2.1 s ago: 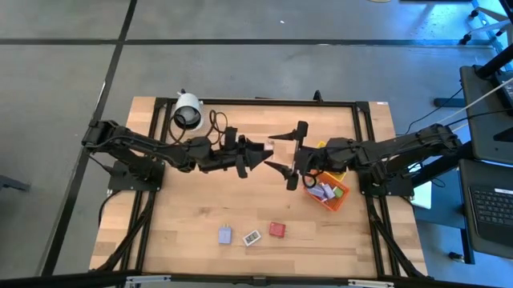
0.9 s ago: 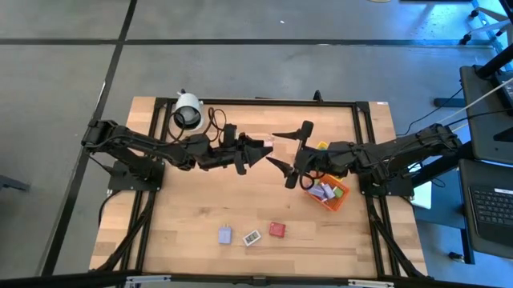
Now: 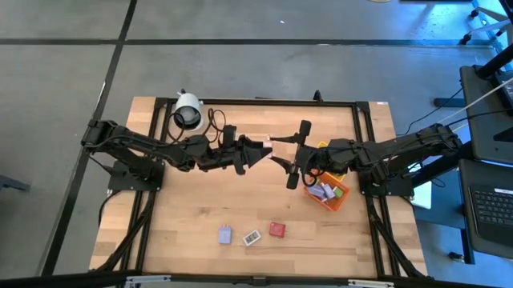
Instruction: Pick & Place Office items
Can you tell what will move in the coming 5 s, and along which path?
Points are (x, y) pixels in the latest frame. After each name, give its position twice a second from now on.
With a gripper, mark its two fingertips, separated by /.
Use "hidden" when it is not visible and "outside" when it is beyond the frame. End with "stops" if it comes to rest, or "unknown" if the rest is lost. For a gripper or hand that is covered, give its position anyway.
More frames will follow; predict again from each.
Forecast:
pink charger: (267, 149) (281, 156) (294, 162) hidden hidden hidden hidden hidden hidden (333, 203) (333, 203)
robot's left gripper: (272, 143)/(272, 147) (272, 140)/(273, 145) (275, 141)/(275, 147) (273, 143)/(275, 149) (273, 143)/(275, 149) (270, 159)/(272, 166) (236, 208)/(233, 223) (219, 226)/(226, 237) (222, 215)/(227, 228) (228, 191)/(237, 200) (228, 188)/(240, 193)
robot's right gripper: (266, 157)/(270, 142) (267, 157)/(271, 142) (297, 172)/(299, 160) (328, 192)/(334, 183) (332, 199)/(338, 190) (331, 200)/(339, 188) (325, 198)/(331, 184) (323, 197)/(329, 183) (322, 194)/(328, 180) (317, 193)/(325, 180) (317, 193)/(323, 180)

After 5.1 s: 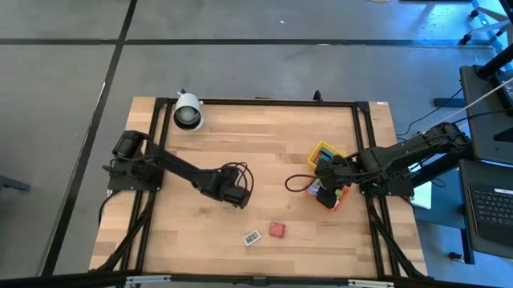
lavender charger: hidden hidden hidden (259, 163) (271, 150) (278, 148) (279, 147) (290, 154) (312, 172) (317, 185) (316, 187)
robot's left gripper: (228, 187)/(240, 192) (226, 188)/(238, 193) (232, 188)/(241, 193) (256, 161)/(262, 170) (265, 145)/(271, 155) (278, 143)/(282, 155) (277, 142)/(282, 156) (275, 140)/(283, 154) (273, 145)/(282, 159) (271, 148)/(280, 161) (271, 153)/(280, 166)
robot's right gripper: (317, 193)/(323, 180) (317, 194)/(323, 179) (317, 192)/(322, 178) (297, 179)/(305, 166) (277, 154)/(285, 148) (271, 153)/(280, 146) (273, 149)/(276, 146) (283, 148)/(286, 145) (317, 182)/(320, 178) (323, 186)/(326, 182) (320, 184)/(325, 179)

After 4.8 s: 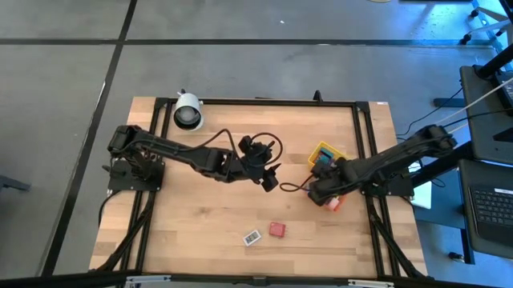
red charger: (277, 230) (277, 230) (277, 230) (277, 230) (277, 230) (277, 230) (277, 229) (279, 226) (276, 186) (292, 162) (298, 164)
robot's left gripper: (271, 151)/(280, 163) (271, 155)/(280, 168) (264, 173)/(271, 186) (238, 193)/(243, 206) (222, 213)/(228, 227) (222, 212)/(230, 226) (223, 212)/(230, 225) (223, 211)/(231, 224) (229, 198)/(238, 211) (238, 176)/(248, 187) (252, 160)/(263, 168)
robot's right gripper: (320, 184)/(325, 179) (320, 185)/(325, 179) (322, 190)/(331, 178) (297, 207)/(303, 196) (280, 241)/(283, 222) (275, 238)/(275, 216) (274, 235)/(277, 218) (274, 232)/(277, 221) (269, 193)/(275, 181) (283, 165)/(291, 153) (290, 166)/(296, 153)

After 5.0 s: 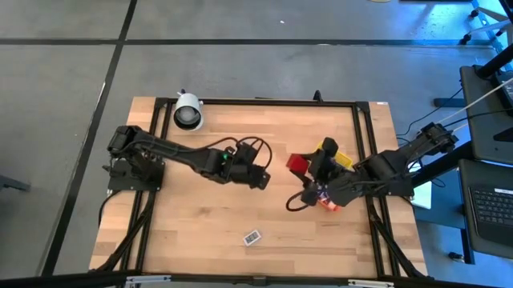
red charger: (298, 164) hidden hidden hidden hidden (337, 192) stops
white eraser with dark label: (252, 238) (252, 238) (252, 238) (252, 238) (252, 238) (252, 238) (252, 238) (252, 238) (254, 235) (257, 230) (258, 197)
robot's left gripper: (252, 160)/(263, 168) (257, 155)/(268, 163) (258, 155)/(268, 164) (258, 163)/(268, 172) (257, 191)/(262, 204) (249, 219)/(252, 234) (250, 230)/(253, 245) (250, 230)/(254, 244) (248, 230)/(253, 244) (249, 229)/(252, 237) (255, 203)/(258, 211)
robot's right gripper: (290, 166)/(296, 153) (321, 177)/(327, 167) (330, 195)/(336, 186) (329, 197)/(338, 186) (327, 195)/(337, 181) (316, 185)/(325, 170) (314, 181)/(323, 165) stops

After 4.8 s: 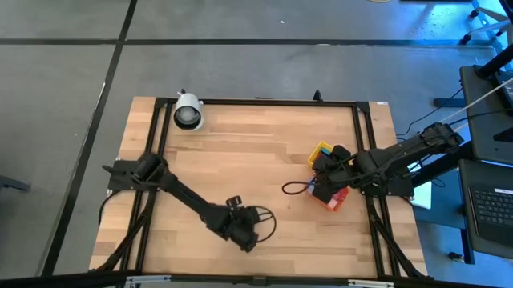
white eraser with dark label: (256, 214) (261, 171) (274, 147) (275, 137) (277, 127) (278, 125) (278, 122) (281, 120) (289, 122) (297, 124) (304, 126)
robot's left gripper: (249, 218)/(252, 226) (258, 171)/(261, 179) (269, 143)/(273, 152) (272, 130)/(275, 138) (272, 124)/(275, 132) (272, 118)/(275, 127) (274, 117)/(277, 126) (274, 117)/(277, 126) (274, 116)/(277, 126) (270, 112)/(276, 127) (253, 105)/(263, 119)
robot's right gripper: (314, 181)/(322, 165) (311, 178)/(320, 163) (303, 166)/(310, 152) (303, 162)/(311, 147) (302, 138)/(314, 128) (287, 125)/(296, 118) (275, 123)/(284, 117) (277, 121)/(282, 118) (279, 119)/(281, 118) (282, 118)/(284, 117) (308, 129)/(311, 127)

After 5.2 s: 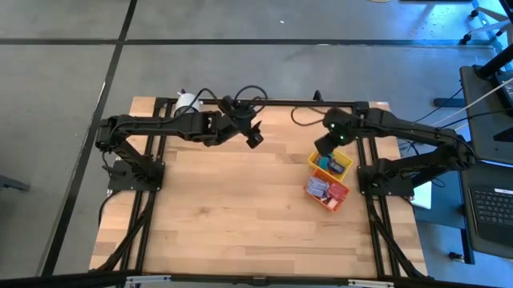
robot's left gripper: (249, 107)/(260, 121) (248, 112)/(259, 124) (250, 117)/(261, 129) (236, 107)/(244, 120) (206, 102)/(211, 117) (189, 109)/(195, 121) (182, 115)/(184, 128) (192, 128)/(192, 140) (198, 133)/(199, 144) (201, 137)/(204, 148) (200, 136)/(204, 146)
robot's right gripper: (324, 140)/(327, 139) (334, 156)/(337, 154) (330, 156)/(337, 152) (324, 127)/(334, 120) (325, 125)/(332, 116) (324, 134)/(330, 124) (325, 144)/(330, 136) (330, 145)/(333, 138) (334, 146)/(336, 139) (332, 148)/(334, 141) (324, 149)/(325, 141)

